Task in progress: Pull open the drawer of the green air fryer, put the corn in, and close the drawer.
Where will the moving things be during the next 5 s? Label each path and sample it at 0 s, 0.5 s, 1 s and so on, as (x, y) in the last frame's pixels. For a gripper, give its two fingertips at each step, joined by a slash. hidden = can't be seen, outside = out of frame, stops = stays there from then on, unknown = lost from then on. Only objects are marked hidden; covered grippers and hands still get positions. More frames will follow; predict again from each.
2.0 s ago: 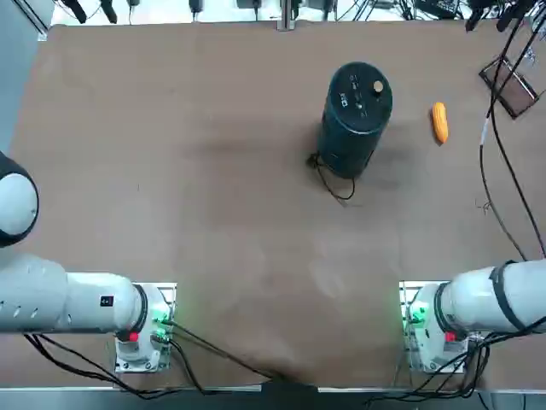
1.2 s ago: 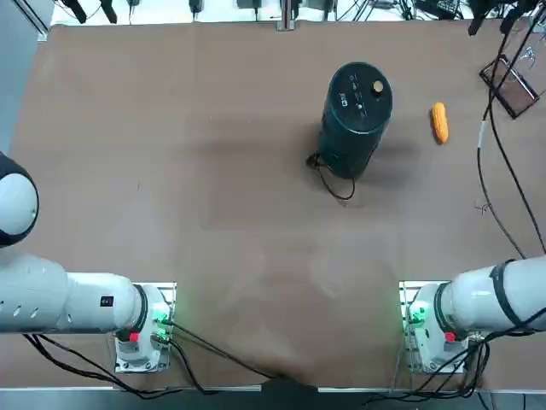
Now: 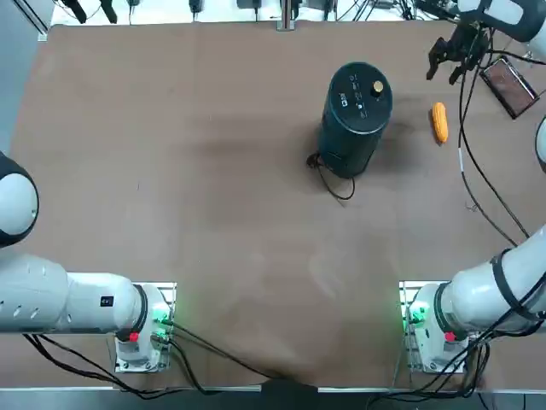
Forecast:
right gripper: (428, 79)/(451, 83) (419, 82)/(440, 94) (413, 83)/(430, 102) (406, 85)/(419, 108) (398, 89)/(409, 116) (390, 93)/(399, 123) (383, 97)/(392, 129) (385, 102)/(389, 126) (388, 109)/(391, 120) (394, 107)/(397, 117) (398, 106)/(401, 116)

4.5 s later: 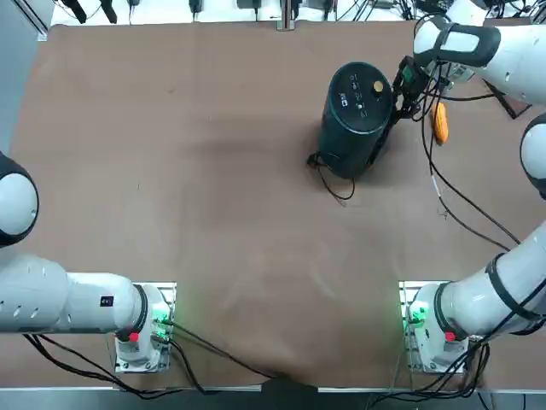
green air fryer drawer: (370, 139) (374, 138) (378, 137) (383, 135) stops
yellow corn cob: (440, 122) (440, 122) (440, 122) (440, 122) (440, 122) (440, 122) (440, 122) (440, 122) (440, 122) (442, 113) (445, 103)
right gripper: (394, 107)/(397, 117) (398, 106)/(401, 116) (401, 105)/(405, 115) (404, 103)/(409, 114) (403, 99)/(412, 117) (413, 91)/(425, 113) (435, 95)/(453, 113) (447, 104)/(468, 112) (438, 117)/(457, 120) (438, 109)/(456, 110) (438, 100)/(454, 100)

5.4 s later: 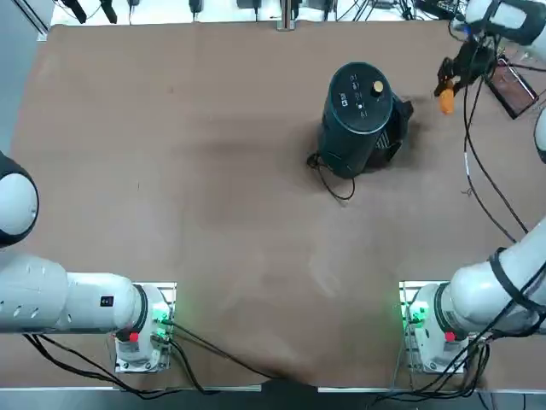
yellow corn cob: (446, 96) (421, 98) (404, 103) (398, 111) (384, 132) stops
right gripper: (438, 94)/(453, 93) (413, 96)/(428, 95) (395, 96)/(411, 98) (390, 97)/(405, 102) (386, 94)/(405, 109) (388, 92)/(407, 108) (414, 90)/(434, 102) (418, 91)/(434, 113) (412, 92)/(424, 115) (409, 95)/(419, 118) (406, 97)/(415, 120)

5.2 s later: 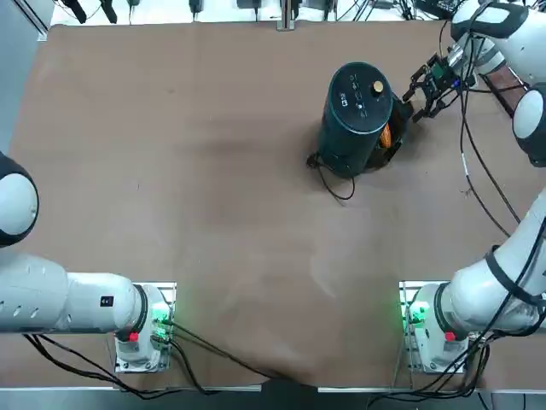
green air fryer drawer: (384, 135) (384, 135) (382, 135) (379, 135) (377, 135) (375, 136) (373, 137) stops
right gripper: (404, 99)/(414, 121) (406, 103)/(411, 116) (404, 102)/(409, 115) (402, 101)/(407, 113) (400, 100)/(405, 113) (397, 101)/(402, 114) (394, 102)/(399, 114) stops

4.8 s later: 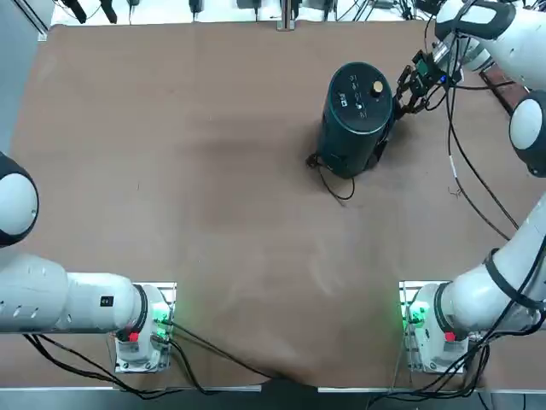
right gripper: (393, 102)/(398, 115) (392, 102)/(396, 116) (388, 100)/(392, 120) (384, 95)/(390, 123) (381, 90)/(391, 125) (392, 86)/(405, 116) (407, 81)/(424, 104) (438, 62)/(459, 77) (474, 37)/(500, 44) (490, 30)/(520, 34) (487, 35)/(520, 36)

